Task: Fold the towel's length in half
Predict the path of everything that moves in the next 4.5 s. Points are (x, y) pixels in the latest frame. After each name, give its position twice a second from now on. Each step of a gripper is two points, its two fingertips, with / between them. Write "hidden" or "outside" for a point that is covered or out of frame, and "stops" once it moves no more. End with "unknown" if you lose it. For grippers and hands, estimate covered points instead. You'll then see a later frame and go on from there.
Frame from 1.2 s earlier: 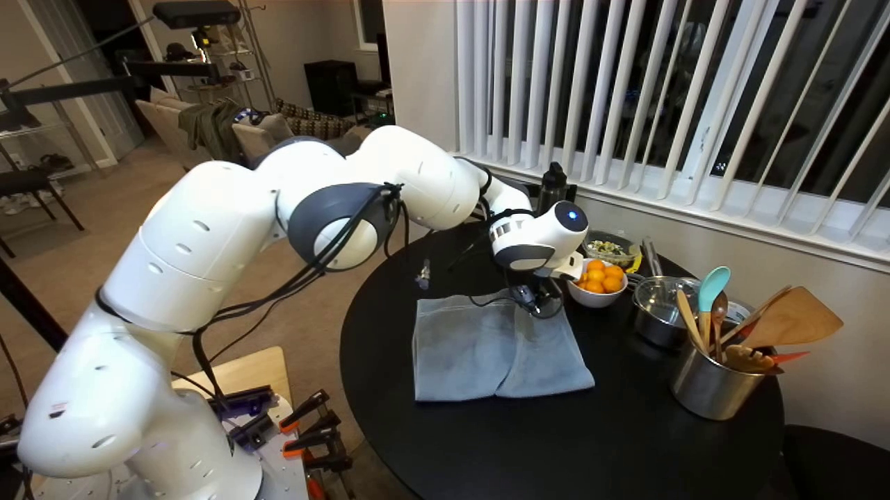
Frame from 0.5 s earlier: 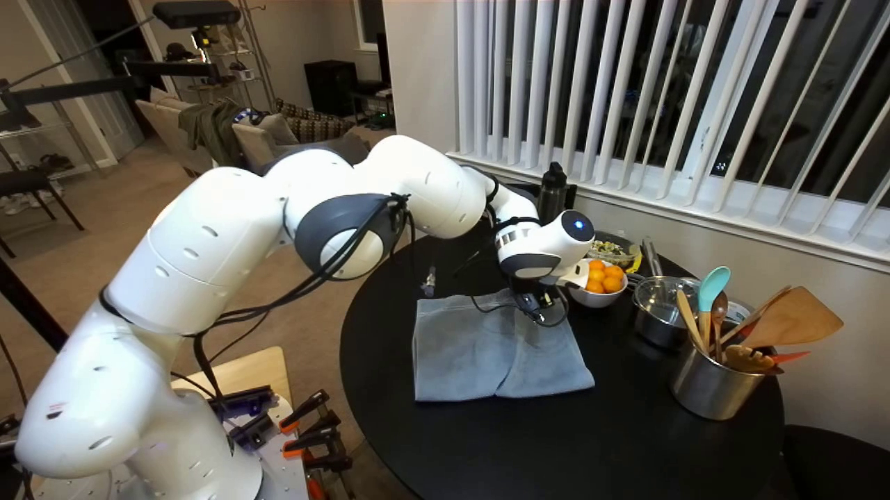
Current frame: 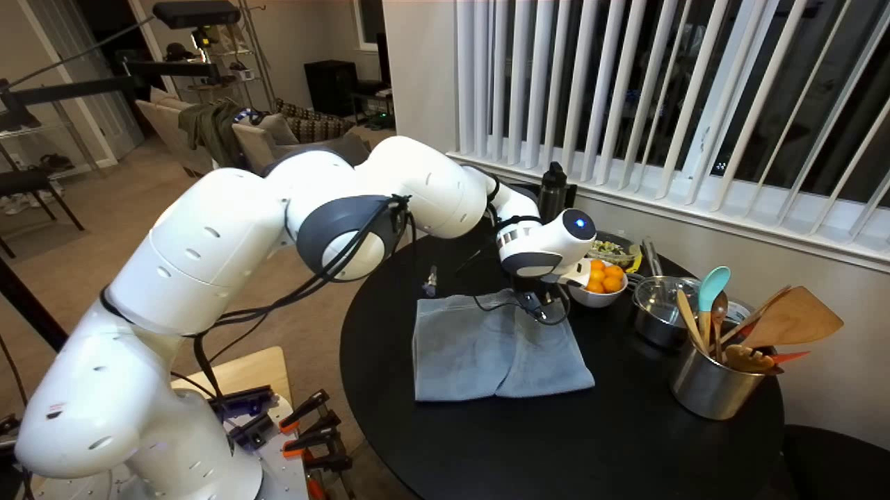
gripper: (527, 296)/(527, 295) (527, 284)/(527, 283) (535, 281)/(534, 280) (524, 292)/(521, 288) (528, 290)/(514, 277) (522, 287)/(500, 268) (501, 295)/(476, 275) (485, 297)/(458, 278) (480, 297)/(453, 279) (478, 297)/(450, 278)

